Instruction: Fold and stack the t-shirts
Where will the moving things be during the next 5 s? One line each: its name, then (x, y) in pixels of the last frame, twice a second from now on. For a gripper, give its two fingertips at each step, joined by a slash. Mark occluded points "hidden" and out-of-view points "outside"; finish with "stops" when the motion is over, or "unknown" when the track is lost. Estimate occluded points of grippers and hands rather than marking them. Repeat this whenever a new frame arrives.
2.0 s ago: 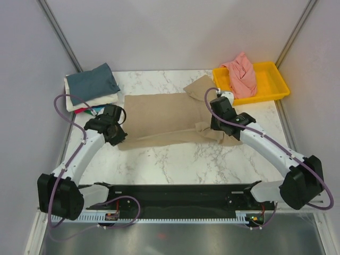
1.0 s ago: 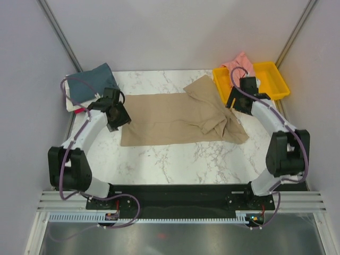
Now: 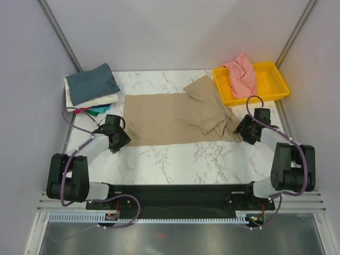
tan t-shirt: (180, 116) (181, 115) (184, 127) (180, 131) (176, 134) stops
robot's left gripper: (119, 149)/(128, 142) (120, 129)/(120, 129) (113, 142)/(113, 142) (107, 148)/(112, 143) (104, 144)/(109, 139) (124, 151)/(129, 146) (120, 133)/(127, 131) (119, 137)/(126, 134) (119, 138)/(126, 135) (118, 138)/(124, 136) (112, 117)/(120, 113)
robot's right gripper: (234, 132)/(243, 139) (241, 134)/(241, 134) (247, 145)/(249, 148) (251, 141)/(258, 154) (207, 145)/(216, 147) (211, 147)/(224, 150) (201, 93)/(218, 95) (196, 86)/(210, 86) (199, 86)/(209, 87) (204, 88)/(204, 88) (203, 91)/(203, 91)

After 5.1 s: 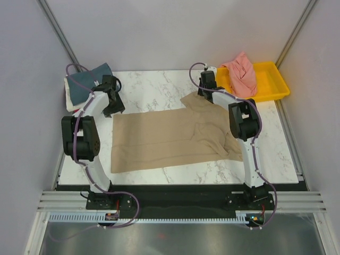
tan t-shirt: (176, 134) (176, 134) (176, 134) (176, 134) (176, 135) (176, 137) (176, 141) (176, 146) stops
robot's left gripper: (111, 116)/(121, 112) (107, 119)/(115, 115) (108, 118)/(115, 114) (116, 115)/(120, 114) (119, 113)/(119, 113) (116, 106)/(116, 106) (115, 119)/(115, 119) (115, 123)/(115, 123) (111, 130)/(113, 129) (104, 129)/(112, 125) (129, 144)/(136, 141)
robot's right gripper: (202, 91)/(202, 91) (200, 91)/(200, 91) (199, 91)/(199, 91) (199, 92)/(199, 92) (198, 92)/(198, 92) (204, 96)/(204, 96) (219, 110)/(219, 110) (229, 125)/(229, 125) (237, 137)/(237, 138) (232, 135)/(243, 143) (209, 137)/(221, 143)

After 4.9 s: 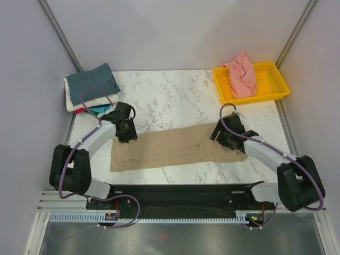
tan t-shirt: (177, 147) (170, 140) (162, 132) (168, 129) (171, 125) stops
robot's left gripper: (129, 141)/(135, 139) (133, 149)/(139, 146) (142, 153)/(147, 151) (173, 169)/(178, 168) (167, 168)/(173, 168) (150, 160)/(158, 159) (143, 170)/(152, 169) (148, 172)/(158, 171) (151, 172)/(159, 172) (152, 172)/(159, 171) (154, 172)/(154, 172)
robot's right gripper: (211, 137)/(223, 144) (196, 120)/(209, 126) (169, 96)/(180, 100) (158, 86)/(168, 90) (165, 79)/(175, 83) (176, 68)/(189, 71) (193, 173)/(205, 174) (185, 175)/(195, 175) (186, 174)/(193, 174) (184, 173)/(184, 173) (189, 174)/(189, 174)

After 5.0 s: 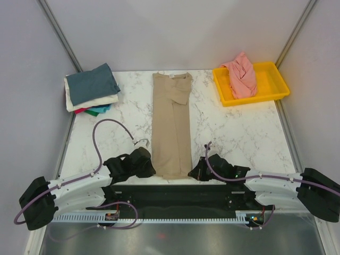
tan t-shirt: (172, 126) (173, 128) (173, 129) (173, 128) (172, 128) (172, 116) (172, 109) stops
robot's left gripper: (154, 171)/(154, 171) (151, 178)/(154, 178) (151, 178)/(156, 177) (154, 176)/(159, 175) (156, 173)/(156, 173) (155, 140)/(155, 140) (153, 122)/(153, 122) (155, 113)/(155, 113) (147, 91)/(155, 86) (142, 136)/(150, 132) (144, 139)/(151, 135)
robot's right gripper: (189, 174)/(189, 174) (193, 177)/(193, 177) (193, 177)/(193, 177) (192, 177)/(192, 177) (192, 176)/(192, 176) (187, 138)/(187, 138) (188, 115)/(188, 115) (186, 111)/(187, 111) (188, 86)/(199, 88) (192, 137)/(201, 139) (188, 138)/(191, 139)

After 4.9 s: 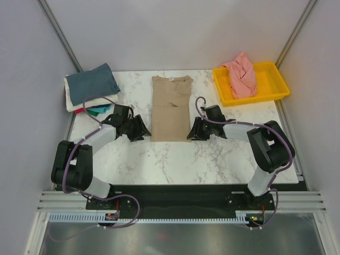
tan t-shirt: (172, 109) (172, 109) (172, 109) (173, 116) (176, 132) (178, 137) (179, 134) (179, 130) (179, 127) stops
robot's left gripper: (144, 138)/(151, 134) (148, 142)/(154, 138) (152, 139)/(154, 138) (156, 142)/(156, 142) (159, 161)/(159, 161) (160, 149)/(160, 149) (156, 132)/(156, 132) (157, 118)/(157, 118) (152, 97)/(161, 92) (148, 118)/(158, 114) (153, 121)/(161, 117)
robot's right gripper: (188, 138)/(192, 139) (189, 139)/(190, 139) (189, 139)/(189, 139) (193, 141)/(193, 141) (203, 149)/(203, 149) (208, 141)/(208, 141) (204, 127)/(204, 127) (197, 111)/(197, 111) (196, 97)/(206, 100) (199, 116)/(209, 119) (193, 148)/(202, 150)

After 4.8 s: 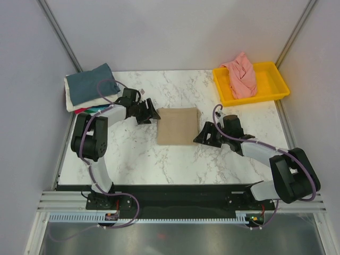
tan t-shirt: (178, 126) (178, 125) (178, 124) (163, 113) (128, 99) (117, 83) (107, 75) (99, 75) (96, 78) (93, 81) (92, 81)
robot's left gripper: (151, 122)/(160, 118) (158, 114)/(163, 111) (164, 112)/(164, 112) (156, 96)/(156, 96) (125, 82)/(125, 82) (109, 64)/(109, 64) (99, 53)/(99, 53) (90, 53)/(90, 53) (81, 63)/(81, 63) (70, 75)/(70, 75) (66, 77)/(73, 73)
robot's right gripper: (194, 141)/(204, 143) (191, 146)/(200, 147) (191, 146)/(200, 147) (191, 146)/(200, 147) (190, 146)/(199, 146) stops

